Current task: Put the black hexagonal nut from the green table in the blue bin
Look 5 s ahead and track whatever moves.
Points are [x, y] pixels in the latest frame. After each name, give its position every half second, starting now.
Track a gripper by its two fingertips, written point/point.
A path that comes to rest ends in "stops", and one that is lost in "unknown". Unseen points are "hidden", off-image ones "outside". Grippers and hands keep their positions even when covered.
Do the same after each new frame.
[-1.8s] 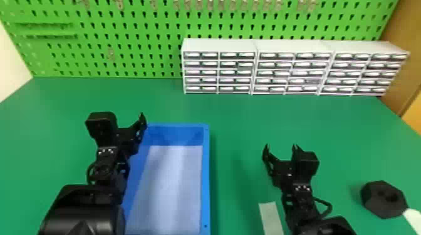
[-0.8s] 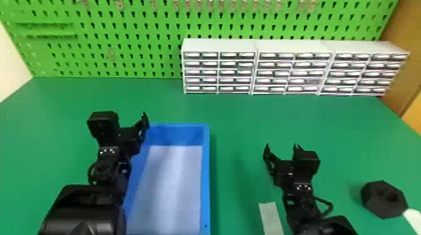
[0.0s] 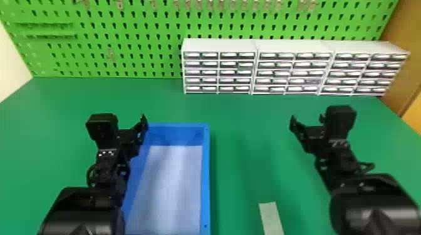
black hexagonal nut: hidden [384, 200] [384, 200] [384, 200] [384, 200] [384, 200] [384, 200] [384, 200] [381, 200] [380, 194] [380, 171]
robot's left gripper: [116, 116]/[141, 115] [113, 116]/[138, 115] [109, 115]/[134, 114] [108, 115]/[133, 115] [107, 117]/[132, 117] stops
robot's right gripper: [296, 115]/[320, 114] [320, 107]/[346, 105] [340, 123]/[365, 119] [374, 143]/[399, 139] [387, 171]/[411, 166] [386, 188]/[408, 182] [386, 195]/[407, 189] [382, 197]/[402, 191] [384, 196]/[390, 194] [383, 195]/[390, 193] [388, 176]/[394, 173]

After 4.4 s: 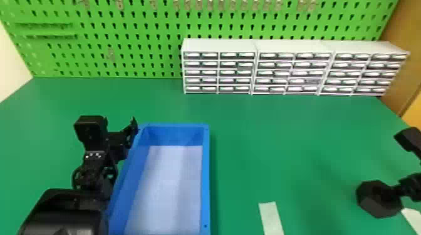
black hexagonal nut: [380, 199] [380, 176] [380, 152] [354, 122] [320, 103] [278, 92] [239, 93] [198, 107] [173, 128] [160, 152] [158, 164]
robot's right gripper: [383, 195]/[389, 193] [387, 181]/[393, 178] [384, 148]/[390, 145] [358, 115]/[364, 111] [322, 96]/[327, 92] [278, 86]/[282, 81] [238, 82]/[241, 77] [193, 100]/[196, 94] [172, 123]/[175, 117] [161, 145]/[165, 139] [160, 156]/[166, 146]

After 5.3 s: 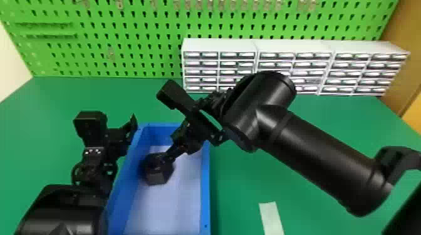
robot's left gripper: [106, 115]/[131, 115] [106, 115]/[131, 114] [106, 115]/[131, 114] [103, 115]/[129, 114] [102, 114]/[128, 114] [102, 114]/[128, 114] [103, 114]/[129, 113] [104, 113]/[130, 113] [106, 112]/[132, 112] [111, 112]/[136, 112] [119, 112]/[144, 112]
robot's right gripper: [160, 159]/[172, 139] [162, 159]/[173, 138] [159, 146]/[173, 128] [175, 115]/[190, 105] [201, 99]/[217, 92] [228, 96]/[245, 90] [251, 95]/[269, 90] [262, 97]/[283, 94] [271, 99]/[295, 98] [274, 103]/[299, 101] [283, 106]/[309, 105]

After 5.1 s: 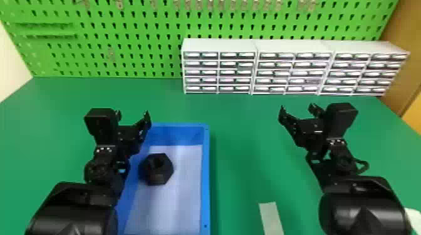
robot's left gripper: [120, 111]/[145, 111] [118, 110]/[143, 111] [116, 109]/[141, 110] [118, 107]/[143, 109] [115, 104]/[140, 105] stops
robot's right gripper: [283, 106]/[309, 104] [284, 108]/[309, 106] [291, 111]/[317, 110] [295, 113]/[321, 112] [294, 113]/[321, 111] [294, 112]/[321, 110] [295, 106]/[322, 104] stops

